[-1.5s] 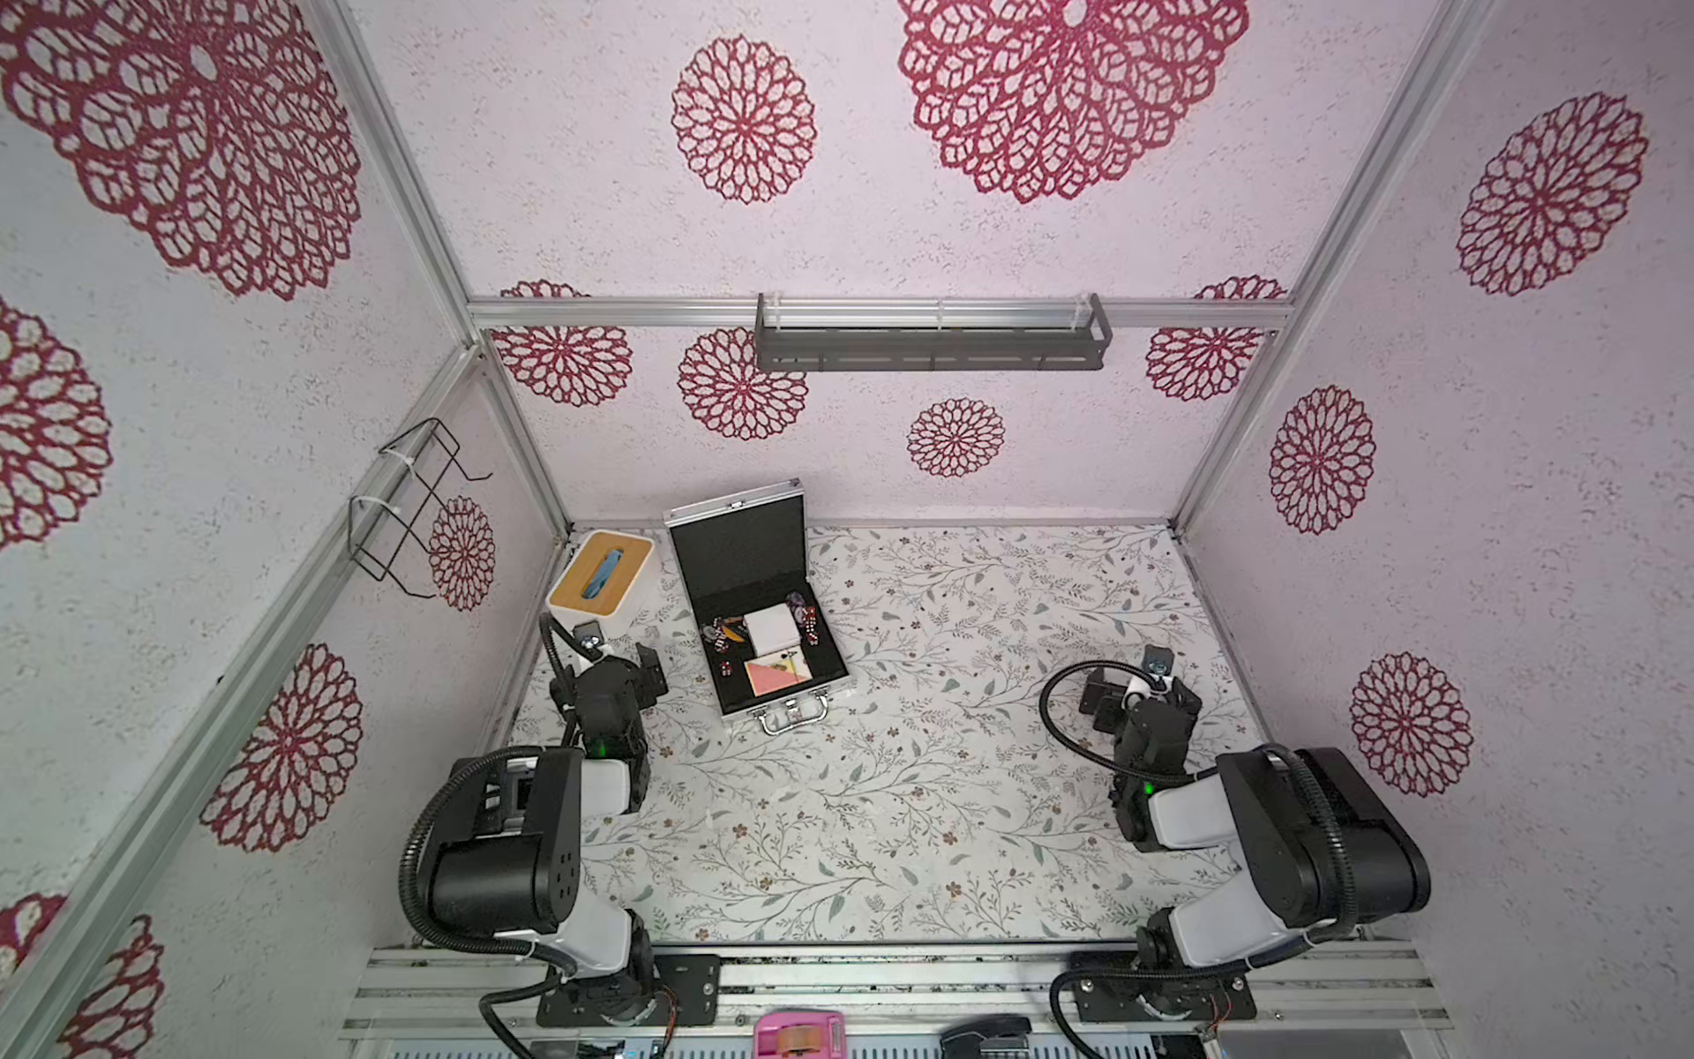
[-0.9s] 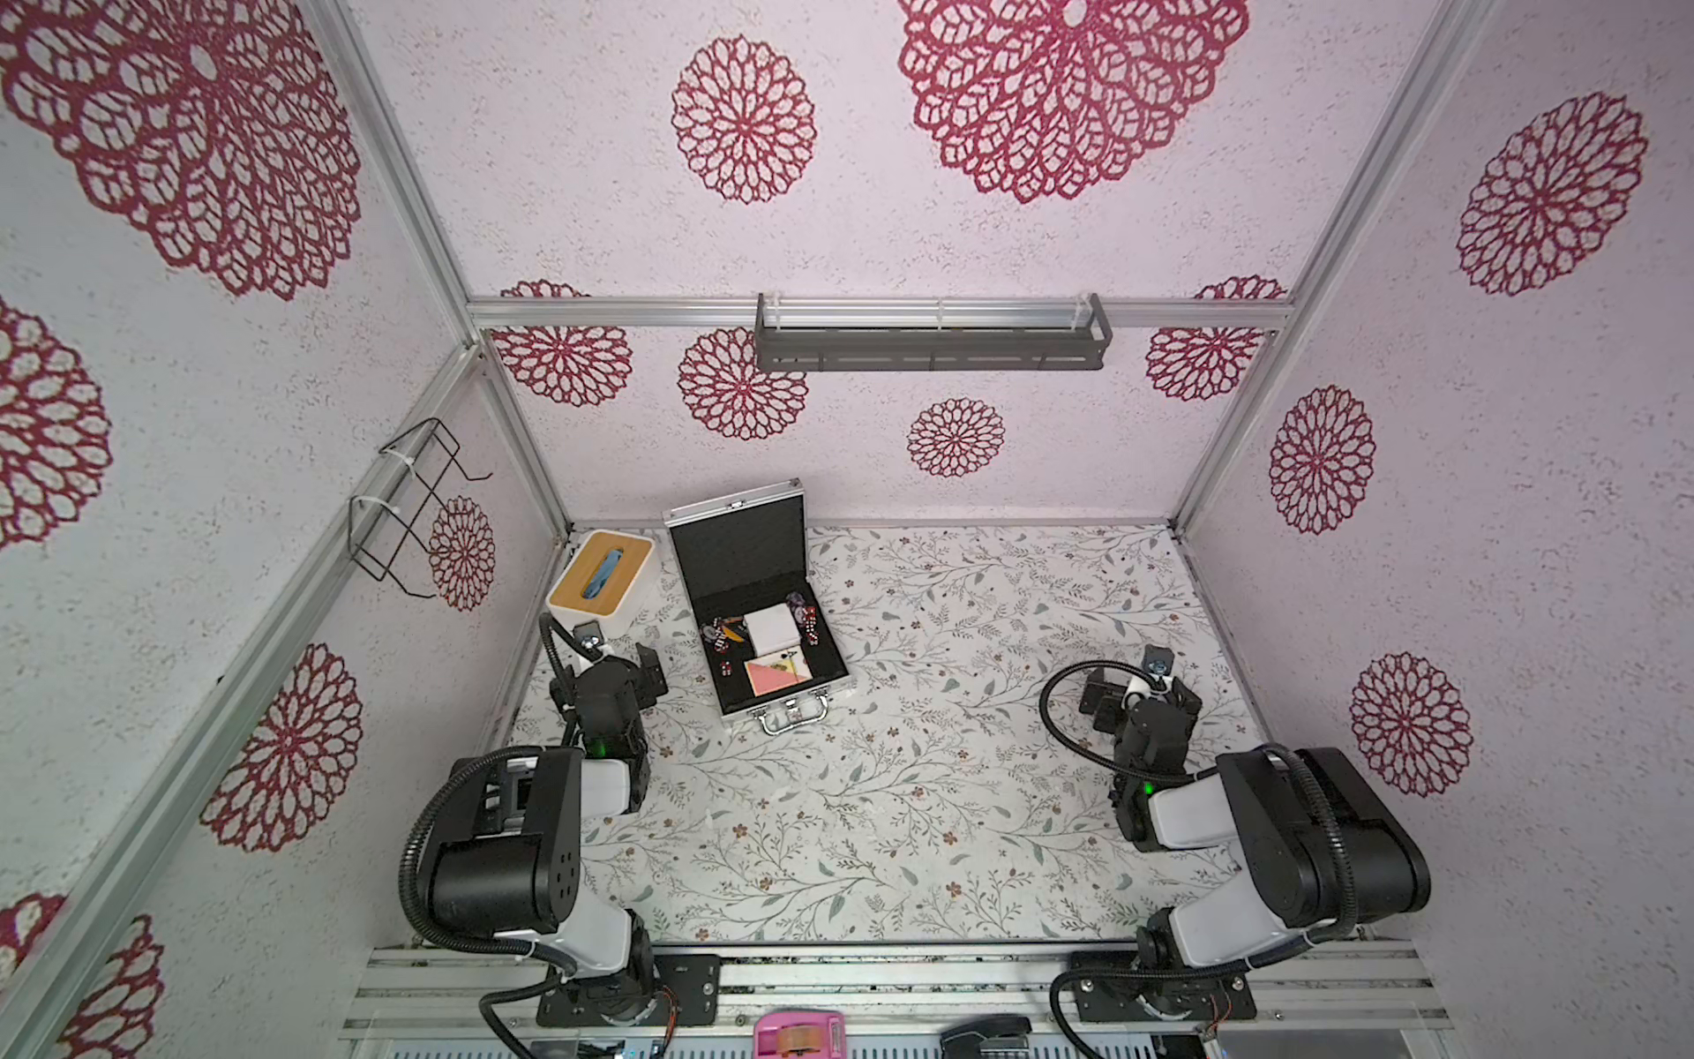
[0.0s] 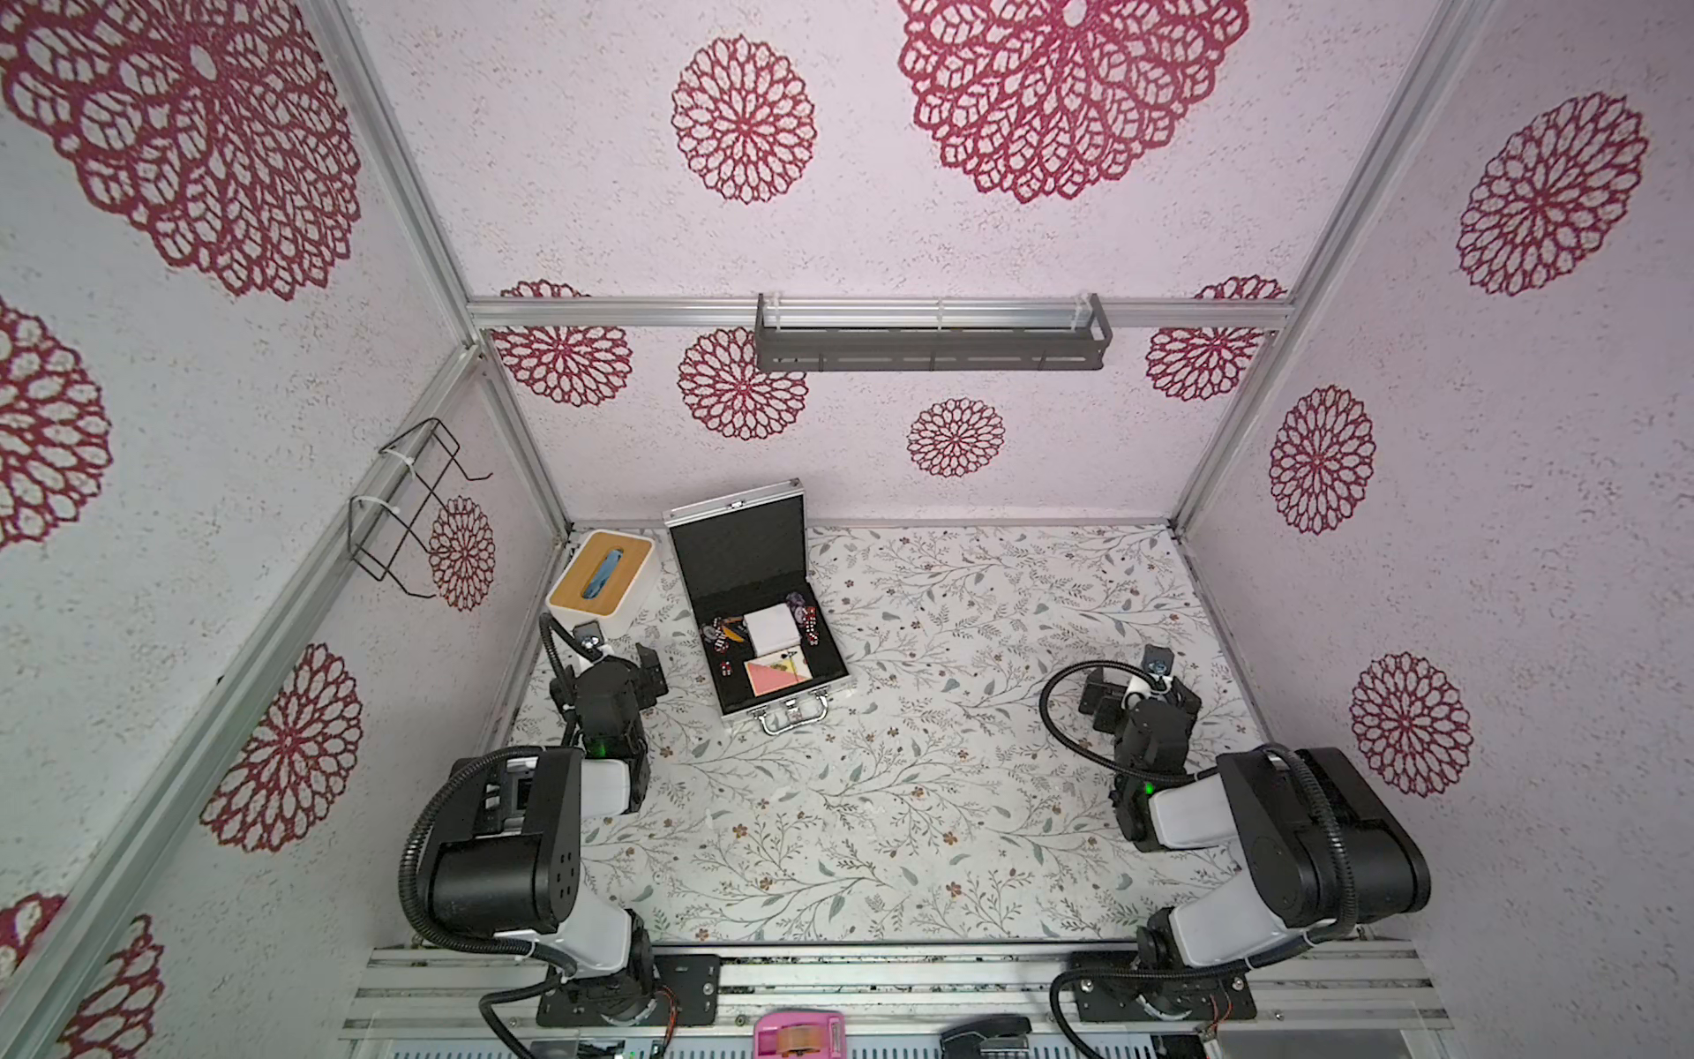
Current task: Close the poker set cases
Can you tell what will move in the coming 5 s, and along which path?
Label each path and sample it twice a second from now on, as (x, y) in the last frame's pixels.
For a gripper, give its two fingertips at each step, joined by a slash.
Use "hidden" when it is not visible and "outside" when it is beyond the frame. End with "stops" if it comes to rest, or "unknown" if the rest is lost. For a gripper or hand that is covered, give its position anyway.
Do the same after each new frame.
silver poker set case: (757, 601) (757, 601) (757, 601) (757, 601) (757, 601) (772, 595) (809, 595) (858, 596) (889, 598) stops
robot's left gripper: (571, 671)/(635, 649) (547, 609)/(614, 579) (636, 669)/(686, 634) (663, 677)/(702, 641) (688, 641)/(729, 614) (709, 636)/(749, 612) (753, 634)/(797, 617) (792, 624)/(834, 611) (814, 632)/(856, 619) (814, 639)/(844, 627) (825, 648)/(851, 637)
robot's right gripper: (1102, 666)/(1173, 681) (1084, 594)/(1158, 601) (964, 624)/(1024, 614) (932, 652)/(988, 640) (922, 658)/(977, 645) (921, 664)/(976, 650) (921, 670)/(974, 658) (942, 638)/(981, 641) (946, 633)/(981, 639) (939, 628)/(962, 634) (931, 635)/(949, 640)

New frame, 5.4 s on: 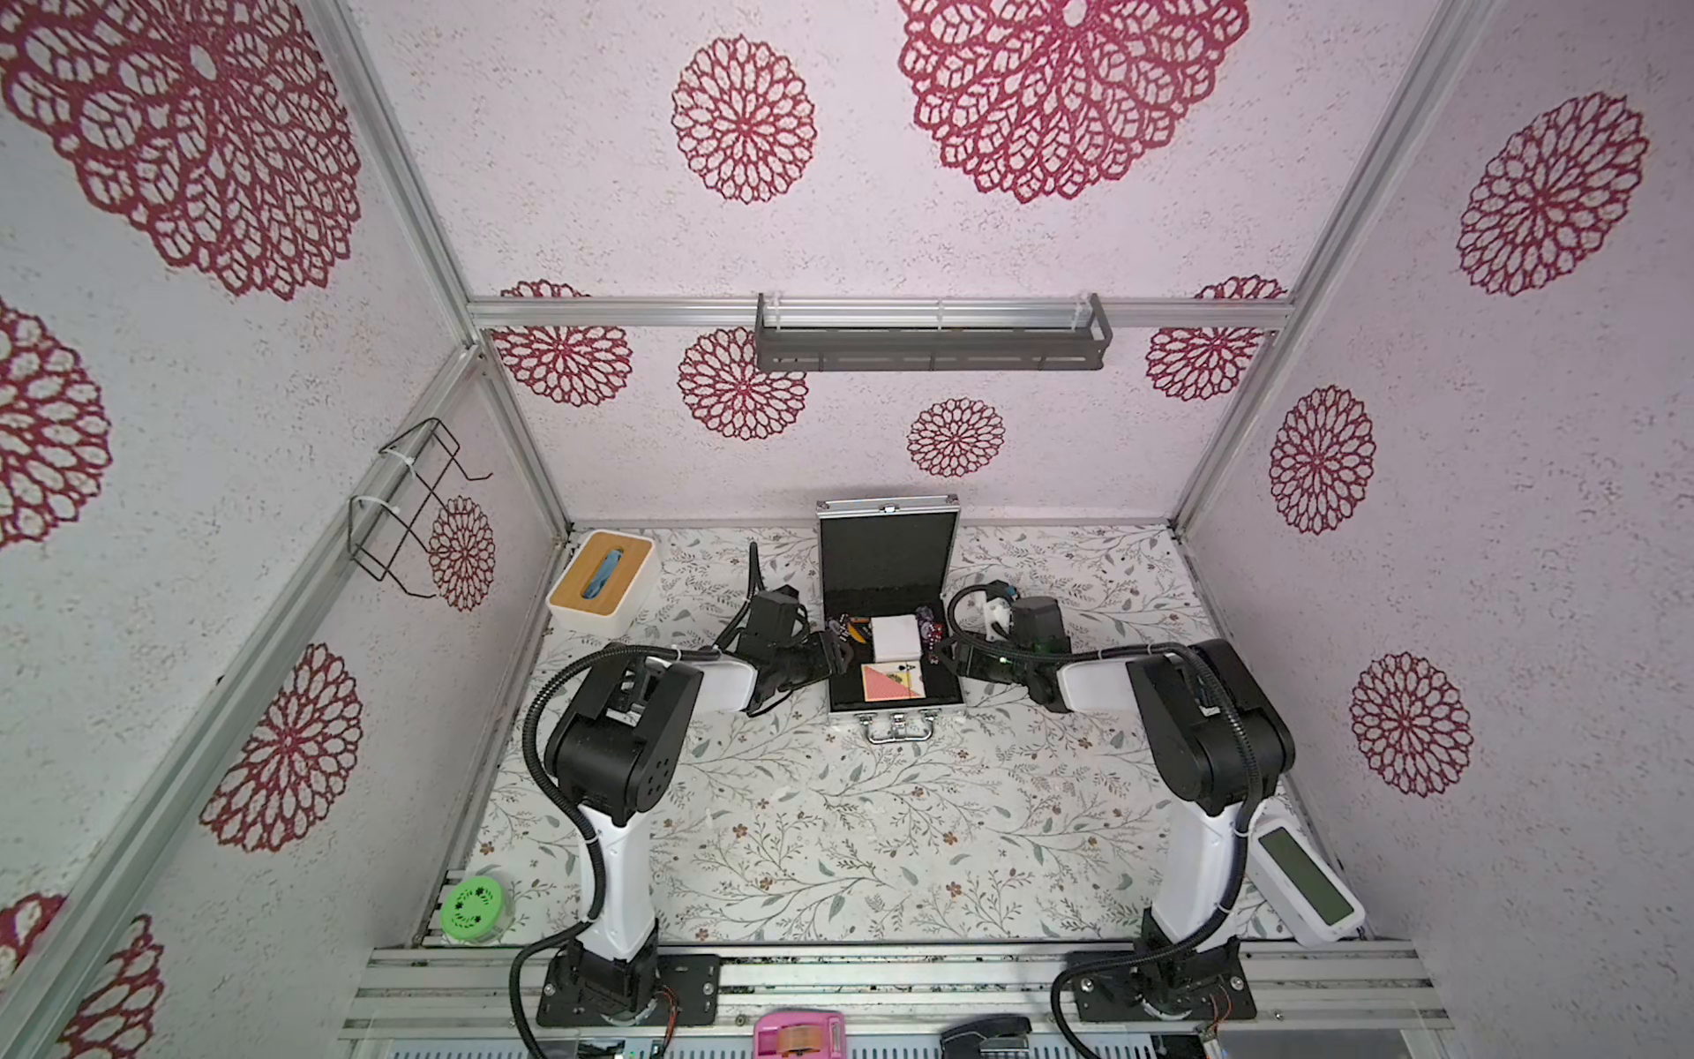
silver poker set case: (889, 612) (894, 630) (895, 633) (895, 633) (895, 633) (895, 633) (895, 633) (895, 643) (895, 672) stops
robot's left gripper: (827, 663)/(854, 653) (828, 680)/(858, 670) (823, 666)/(859, 655) (787, 679)/(825, 665) (779, 696)/(816, 679) (779, 690)/(815, 674) (779, 690)/(814, 674) (765, 677)/(801, 660) (730, 667)/(769, 649) (768, 643)/(811, 631) (802, 674)/(842, 663)
robot's right gripper: (933, 649)/(951, 653) (936, 671)/(955, 675) (932, 673)/(964, 678) (972, 596)/(1009, 602) (969, 517)/(997, 524) (958, 511)/(977, 519) (946, 511)/(962, 519) (955, 538)/(969, 545) (969, 588)/(983, 594) (964, 636)/(985, 644) (940, 630)/(967, 639)

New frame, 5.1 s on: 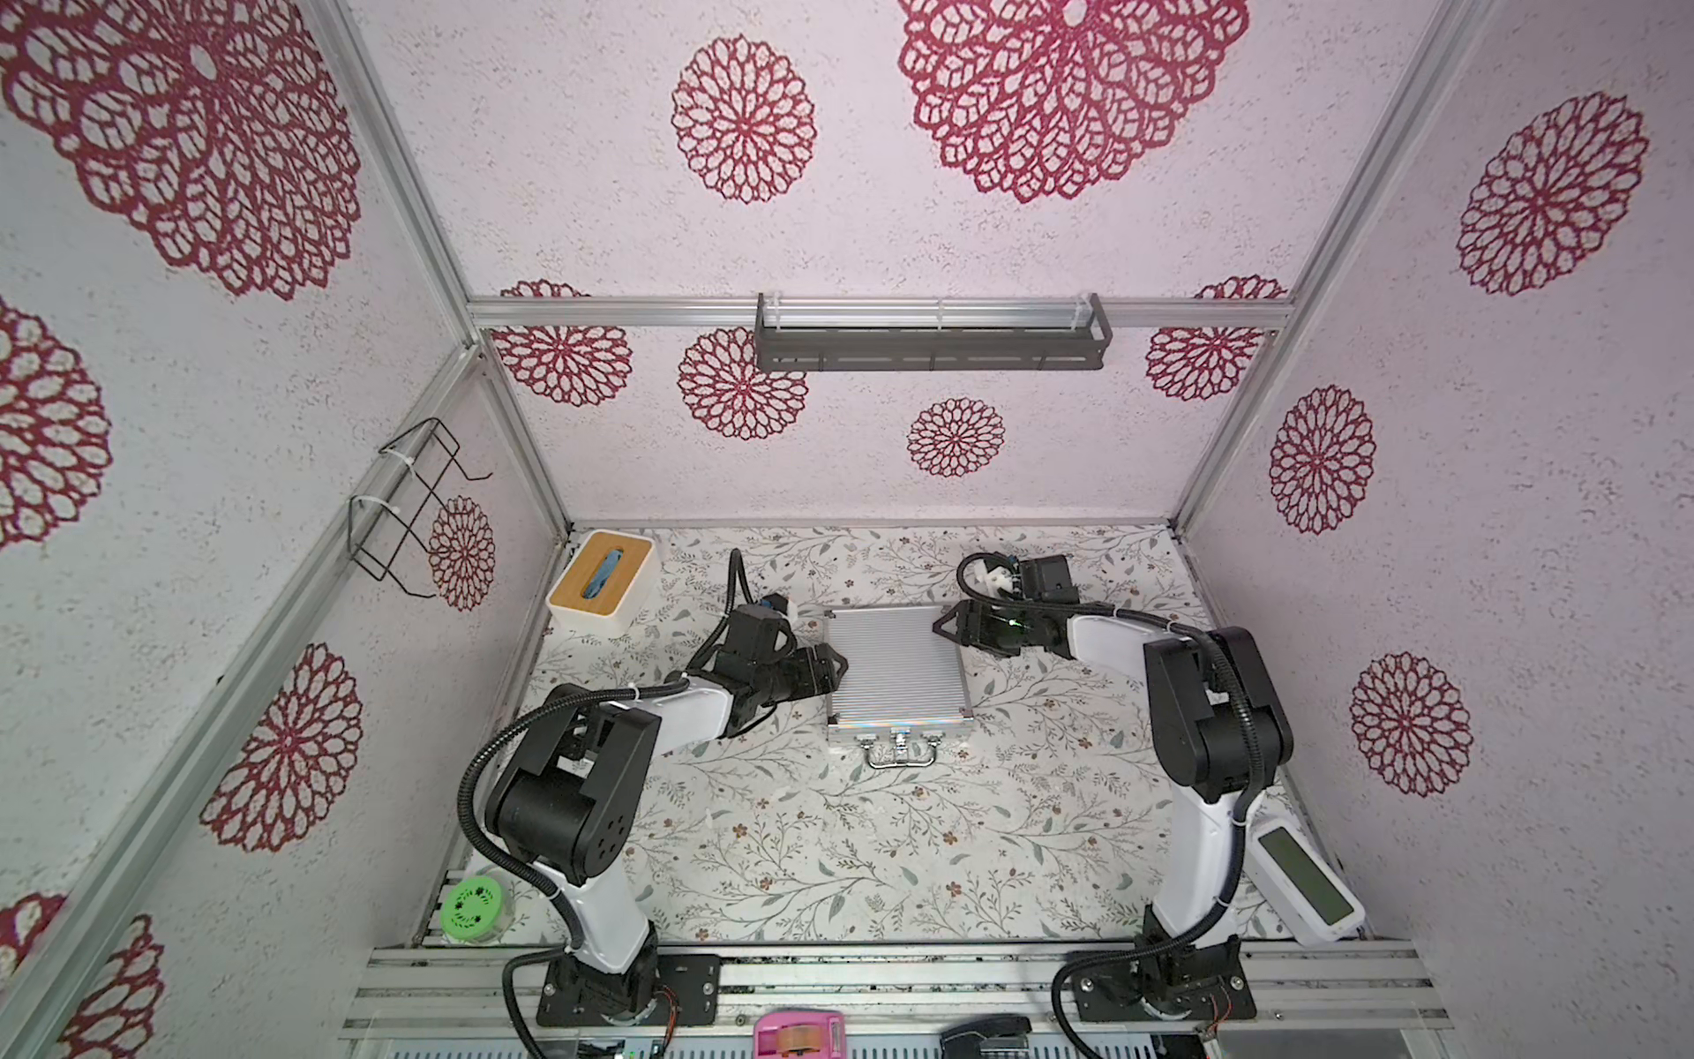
robot's left gripper: (806, 676)/(846, 665) (803, 694)/(841, 682) (792, 701)/(831, 689) (776, 669)/(824, 660) (798, 661)/(842, 653) (808, 675)/(849, 667) (786, 685)/(829, 677) (787, 706)/(826, 698) stops
robot's right gripper: (935, 627)/(961, 636) (902, 625)/(925, 631) (884, 633)/(907, 636) (901, 628)/(933, 629) (931, 695)/(966, 698) (914, 727)/(944, 731) (904, 733)/(933, 737) (896, 741)/(921, 744) (898, 761)/(923, 764) (890, 764)/(912, 767) (883, 767)/(905, 772)

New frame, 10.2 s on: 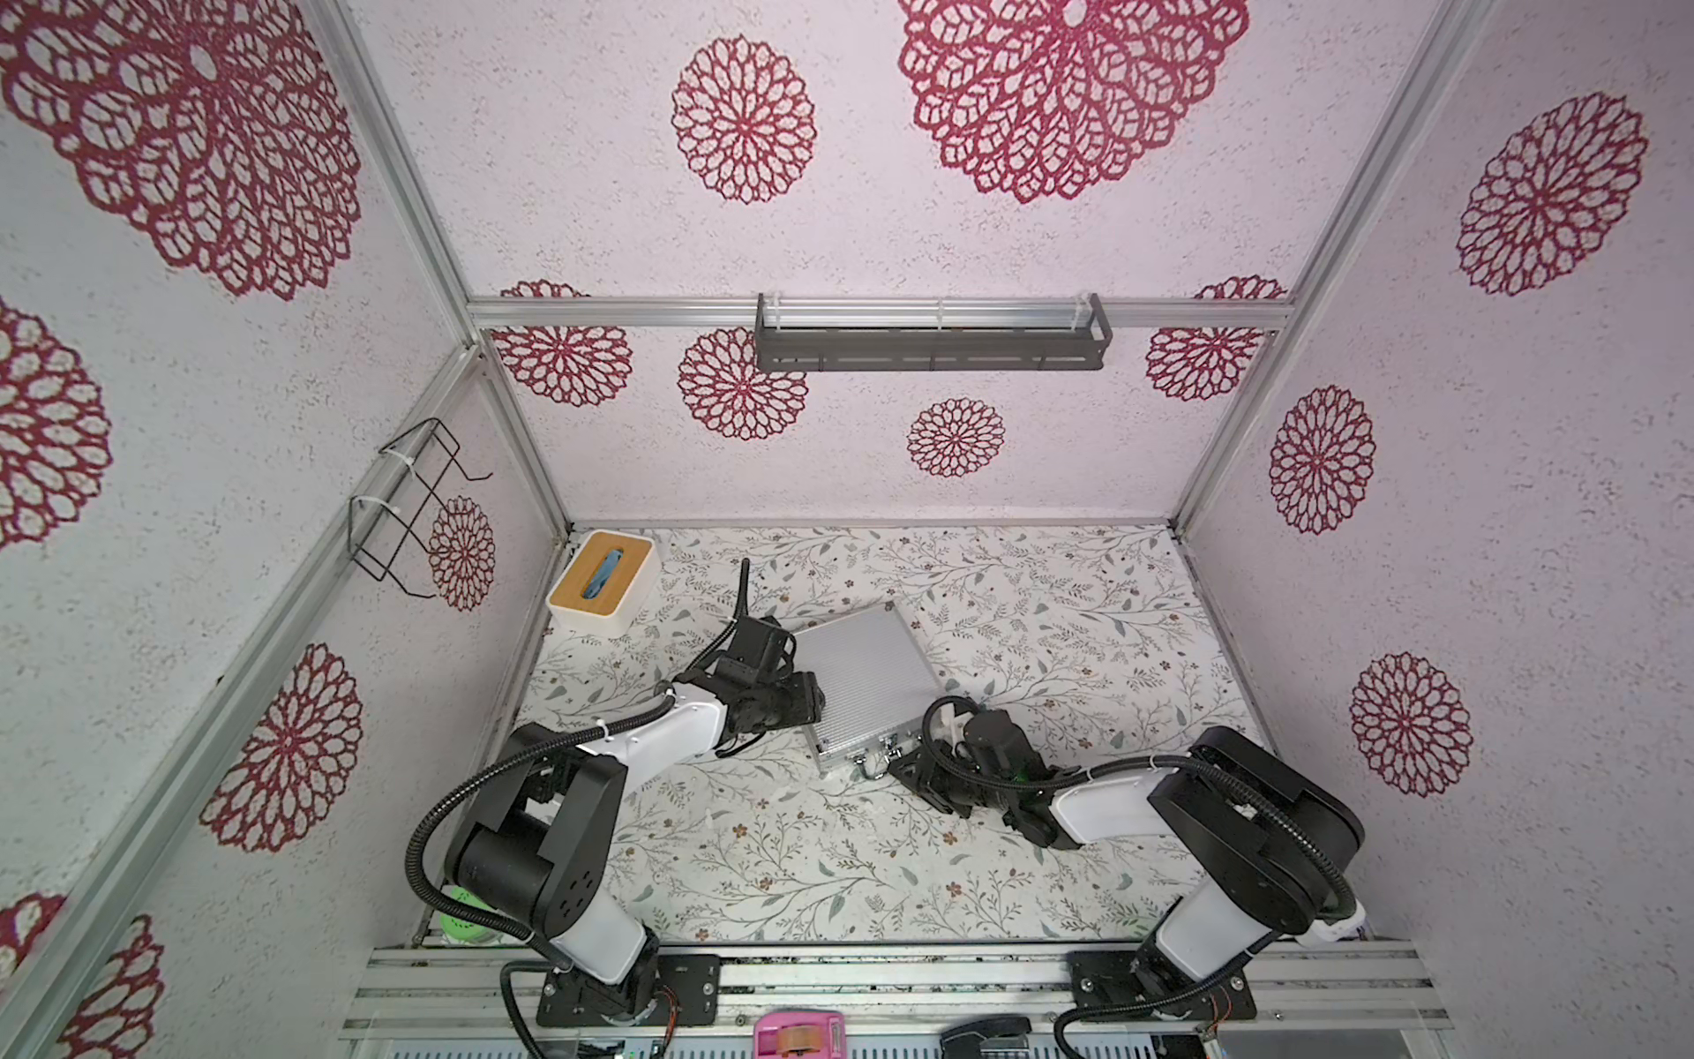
robot's left gripper: (787, 710)/(822, 702) (792, 713)/(826, 706) (794, 715)/(828, 708) (794, 715)/(829, 709) (795, 715)/(829, 710) (795, 716)/(829, 710) (795, 716)/(829, 710) (794, 714)/(829, 708) (789, 655)/(828, 652) (784, 624)/(825, 620) (821, 626)/(857, 626)
robot's right gripper: (889, 768)/(902, 780) (892, 759)/(904, 771) (893, 759)/(903, 771) (895, 760)/(903, 770) (893, 758)/(901, 767) (893, 754)/(899, 763) (883, 724)/(889, 733) (882, 730)/(891, 739) (900, 749)/(916, 756) stops

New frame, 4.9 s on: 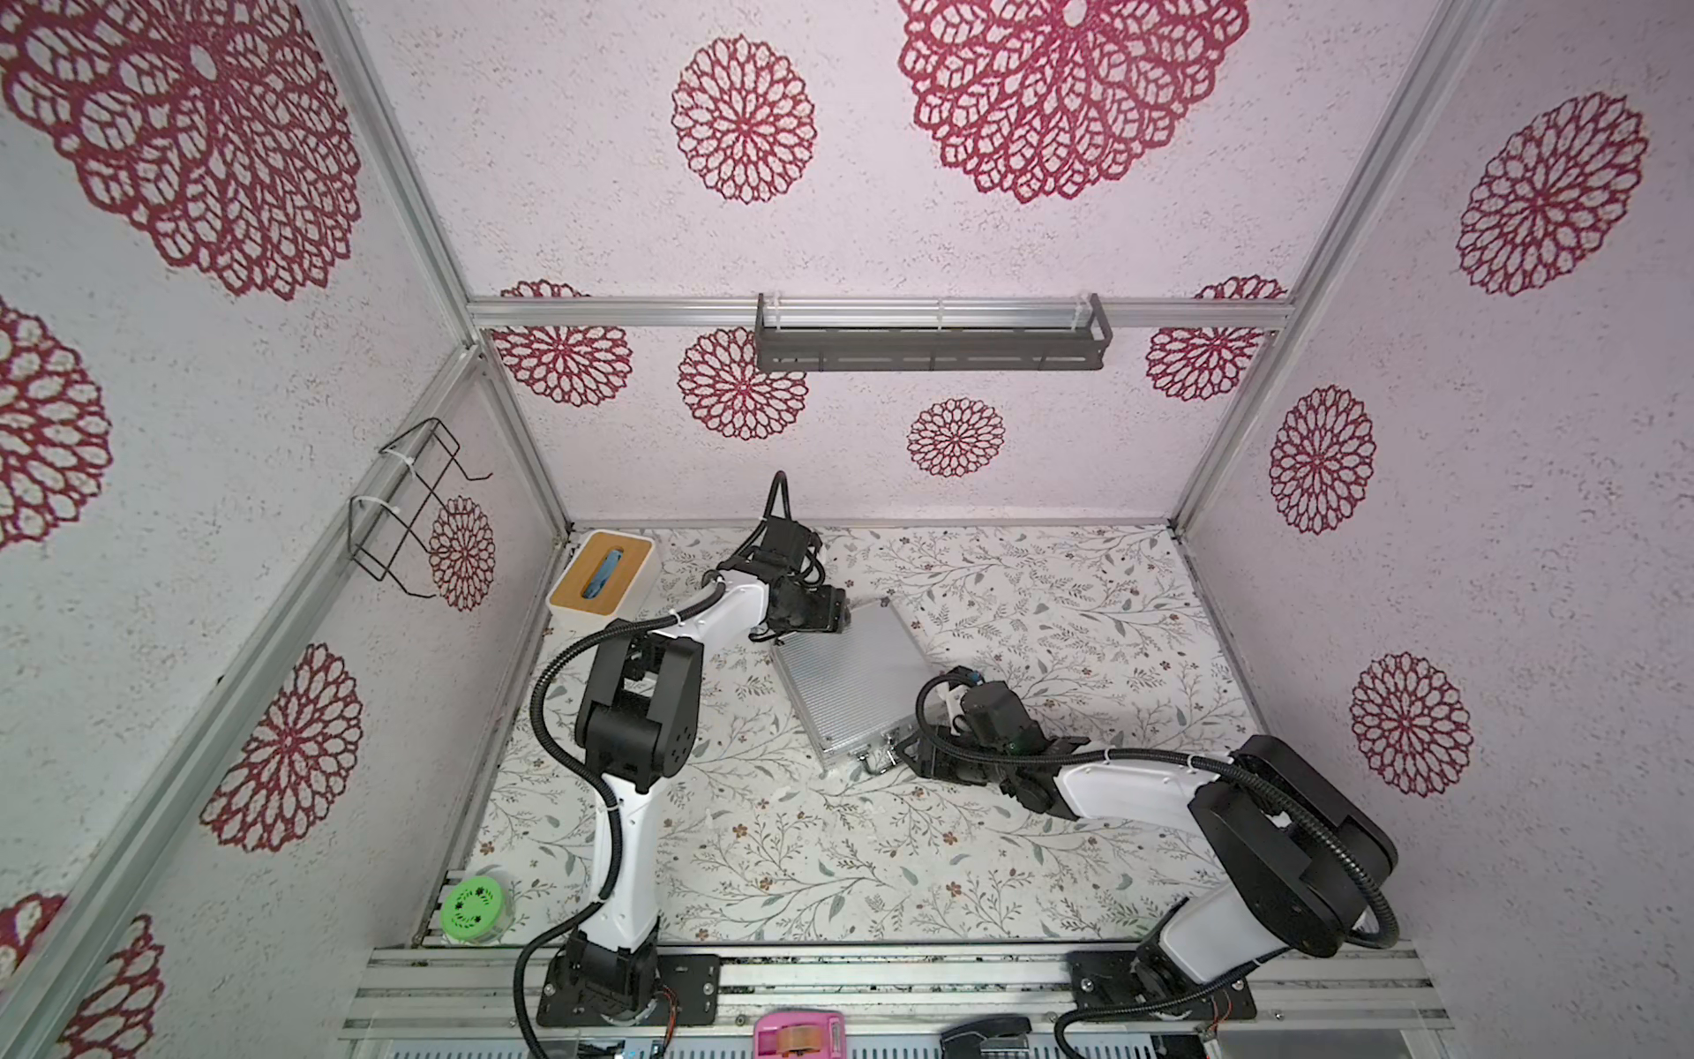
robot's right gripper: (898, 750)/(921, 754) (913, 766)/(934, 768) (908, 770)/(929, 768) (903, 768)/(921, 766) (908, 769)/(924, 771) (909, 769)/(924, 772) (908, 768)/(923, 774) (901, 756)/(914, 761) (898, 748)/(910, 752) (920, 758)/(930, 759) (921, 779)/(924, 779)

